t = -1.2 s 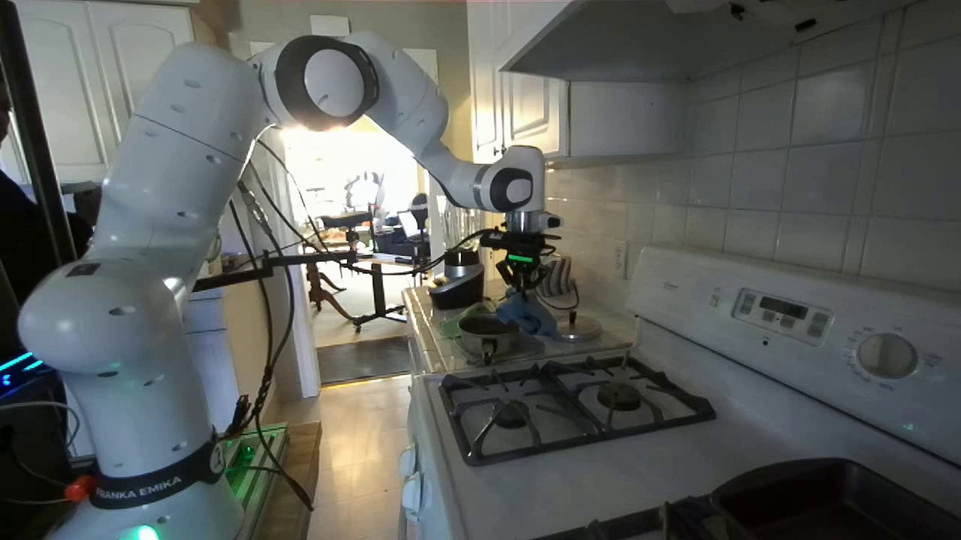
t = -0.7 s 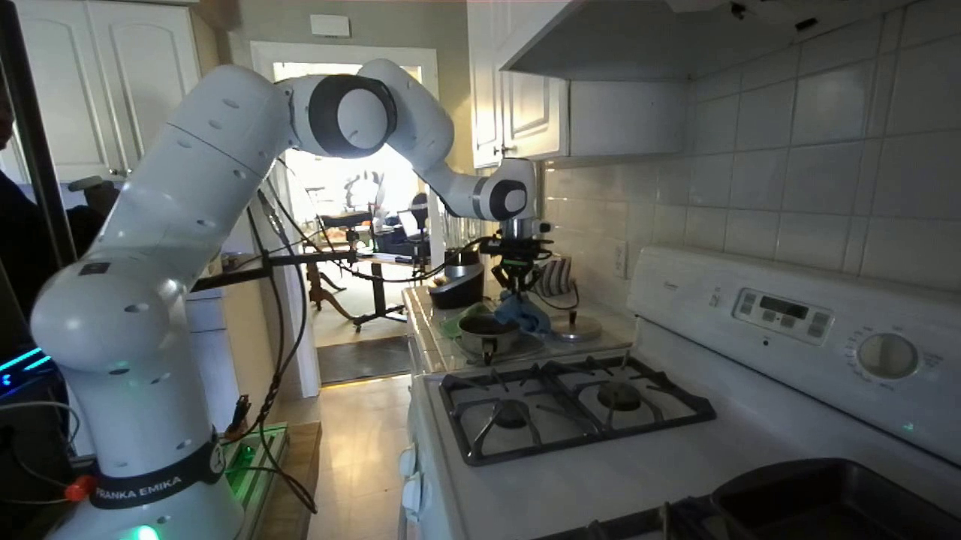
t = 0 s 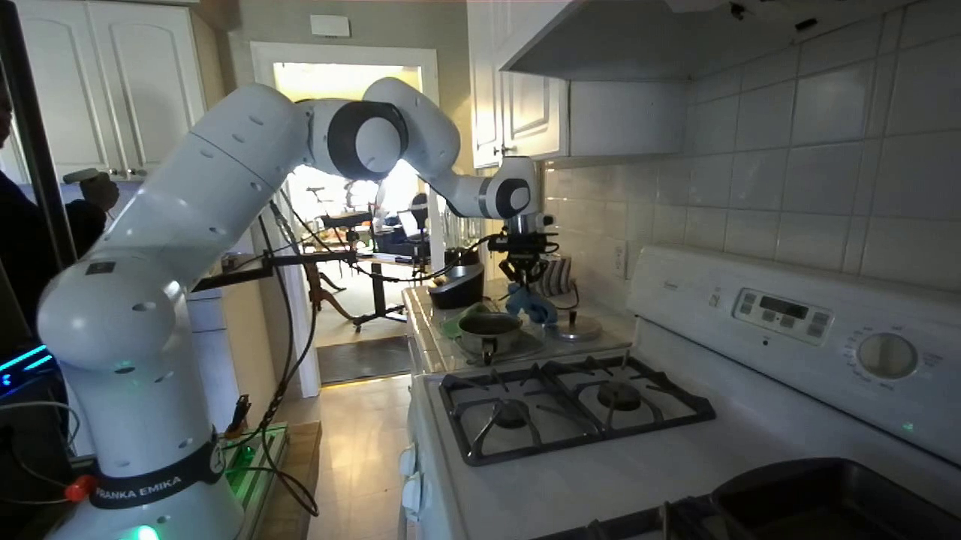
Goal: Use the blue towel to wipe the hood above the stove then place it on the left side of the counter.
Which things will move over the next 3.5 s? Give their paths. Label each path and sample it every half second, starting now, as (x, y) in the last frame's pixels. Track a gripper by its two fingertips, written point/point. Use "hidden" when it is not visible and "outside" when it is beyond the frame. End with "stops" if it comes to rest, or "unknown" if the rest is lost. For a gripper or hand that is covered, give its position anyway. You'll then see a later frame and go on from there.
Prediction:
blue towel: (530, 306) (516, 305) (509, 309) (504, 314) stops
gripper: (529, 294)/(525, 294) (516, 294)/(512, 293) (505, 294)/(501, 293) (506, 278)/(500, 276) (516, 275)/(495, 270) (534, 266)/(507, 255) (540, 285)/(514, 271) (537, 291)/(510, 276)

